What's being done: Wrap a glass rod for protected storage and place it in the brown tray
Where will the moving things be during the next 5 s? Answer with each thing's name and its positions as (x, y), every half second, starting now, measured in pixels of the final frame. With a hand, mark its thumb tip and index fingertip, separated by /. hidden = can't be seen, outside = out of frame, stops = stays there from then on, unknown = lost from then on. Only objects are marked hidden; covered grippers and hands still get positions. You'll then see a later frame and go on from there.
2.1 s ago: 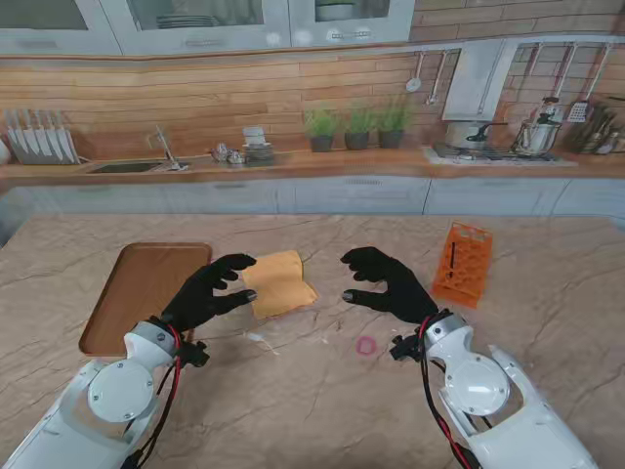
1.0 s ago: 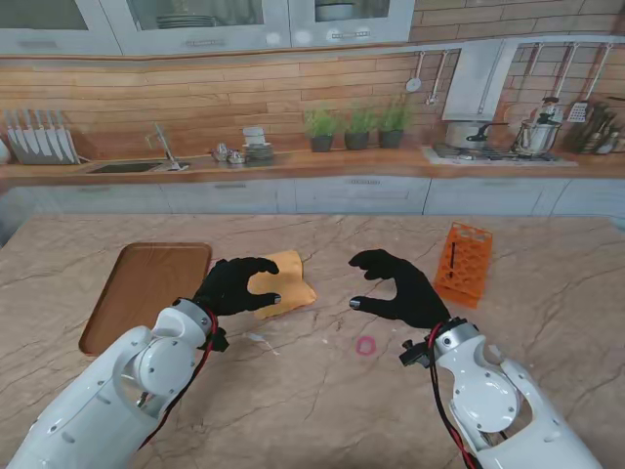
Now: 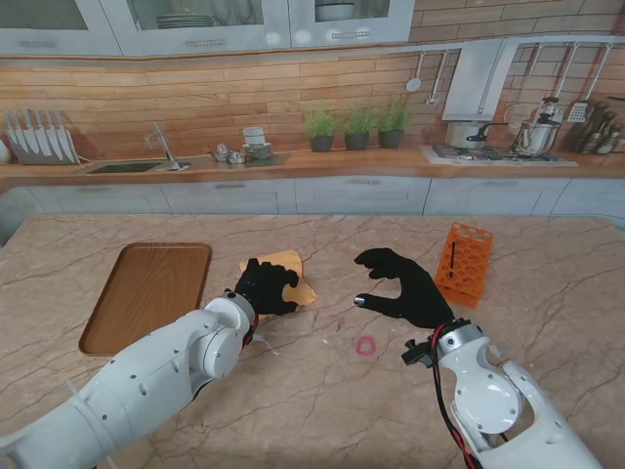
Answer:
yellow-orange cloth: (278, 283) (278, 283) (278, 283) (278, 284) (280, 287) (284, 292) (286, 296) (286, 296) (285, 294) (288, 295) (295, 306)
left hand: (296, 306)/(295, 285) (297, 310)/(294, 289) (295, 307)/(295, 289) (295, 304)/(297, 289) (296, 302)/(301, 291) (302, 304)/(309, 298) (307, 314)/(311, 304) (308, 319)/(310, 306) (304, 311)/(309, 306) (310, 311)/(317, 307) (316, 321)/(323, 319)

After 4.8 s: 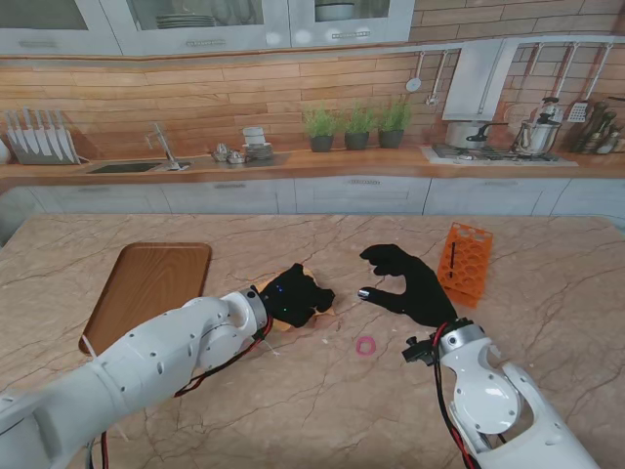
yellow-orange cloth: (293, 300) (298, 317) (300, 320) (301, 320) (302, 319) (307, 319) stops
left hand: (315, 314)/(323, 310) (316, 335)/(323, 336) (314, 338)/(321, 340) (311, 326)/(317, 319) (318, 323)/(322, 312) (324, 330)/(329, 319) (323, 323)/(328, 311) (312, 289)/(314, 271) (291, 272)/(291, 251) (274, 266)/(275, 246) (264, 260)/(263, 240)
right hand: (359, 293)/(360, 256) (358, 292)/(359, 256) (358, 293)/(359, 257) (359, 292)/(359, 256) (359, 292)/(360, 256) (359, 292)/(360, 256) (358, 292)/(359, 256) (353, 294)/(354, 258) (350, 292)/(350, 257) (382, 273)/(380, 242) (424, 256)/(423, 227)

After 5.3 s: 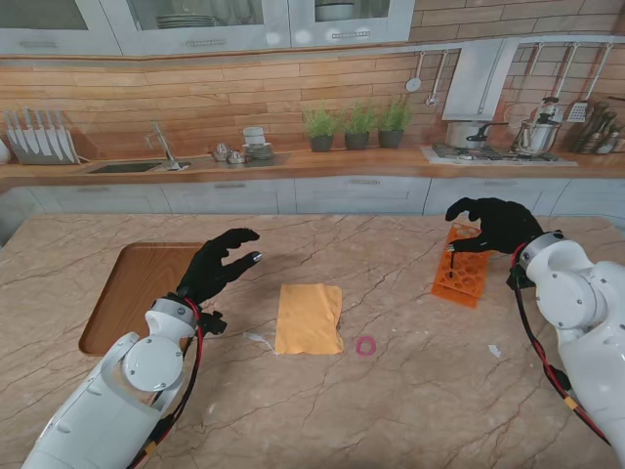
dark blue glass rod: (451, 265) (451, 265) (451, 265) (451, 265) (451, 265) (451, 265) (452, 264) (453, 258) (452, 251) (444, 247) (418, 254)
right hand: (447, 247)/(447, 219) (457, 261)/(450, 232) (453, 269)/(446, 248) (451, 269)/(447, 254) (450, 267)/(448, 256) (451, 265)/(449, 257) (451, 264)/(449, 257) (452, 260)/(449, 254) (451, 255)/(448, 249) (443, 252)/(440, 245) (417, 257)/(413, 250)

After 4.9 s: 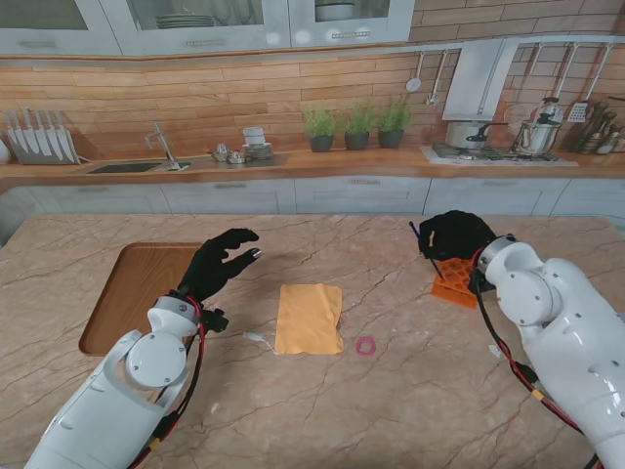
dark blue glass rod: (427, 250) (384, 267) (339, 284) (326, 295) (312, 306) (311, 309) (310, 312) (309, 316) (309, 325) stops
left hand: (260, 253)/(258, 238) (256, 252)/(254, 237) (251, 251)/(249, 235) (252, 252)/(250, 236) (253, 253)/(251, 237) (253, 253)/(251, 238) (253, 254)/(252, 239) (253, 254)/(252, 239) (254, 254)/(253, 239) (262, 268)/(261, 254) (272, 292)/(273, 277)
right hand: (426, 254)/(422, 247) (382, 270)/(378, 261) (336, 287)/(332, 277) (324, 298)/(319, 287) (311, 310)/(305, 299) (309, 313)/(303, 302) (307, 316)/(302, 306) (305, 319)/(300, 308) (304, 320)/(298, 309) (303, 313)/(300, 301) (316, 323)/(310, 312)

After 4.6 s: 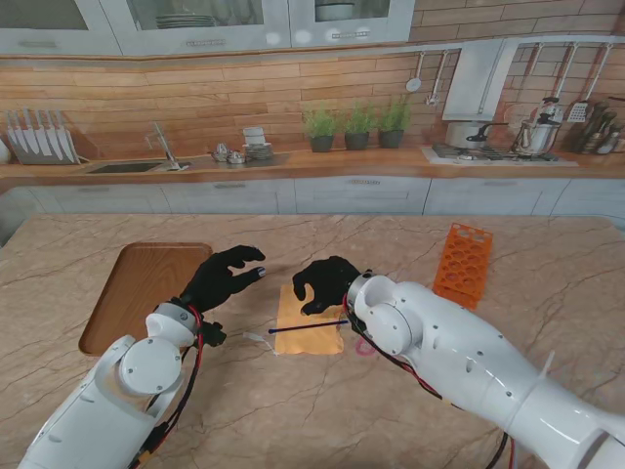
left hand: (264, 272)/(264, 258) (275, 300)/(276, 284) (286, 328)/(289, 310) (289, 335)/(291, 319) (289, 336)/(290, 320) (289, 337)/(291, 322) (295, 330)/(296, 315) (303, 335)/(301, 314) (298, 335)/(300, 318) (290, 325)/(293, 314) (290, 318)/(292, 308)
right hand: (303, 311)/(301, 299) (320, 328)/(313, 317) (338, 345)/(324, 335) (340, 354)/(323, 343) (336, 351)/(323, 343) (331, 346)/(324, 344) (330, 336)/(324, 334) (329, 331)/(323, 327) (330, 323)/(325, 319) (332, 318)/(327, 313) (331, 313)/(328, 307)

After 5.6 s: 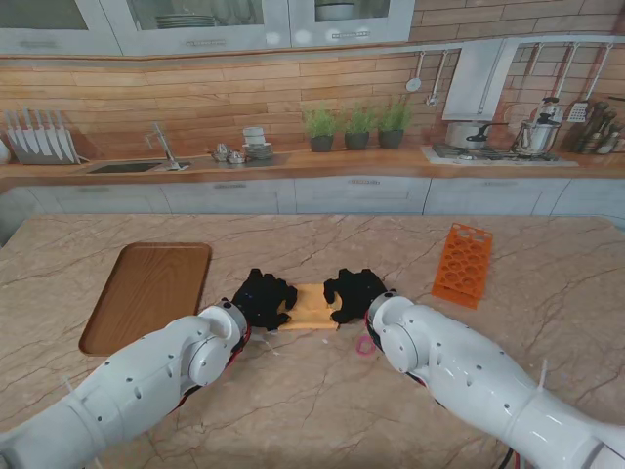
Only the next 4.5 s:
right hand: (332, 317)/(330, 302) (335, 314)/(333, 293) (331, 310)/(329, 296) (327, 316)/(324, 310) (327, 324)/(324, 319) (332, 329)/(330, 319) stops

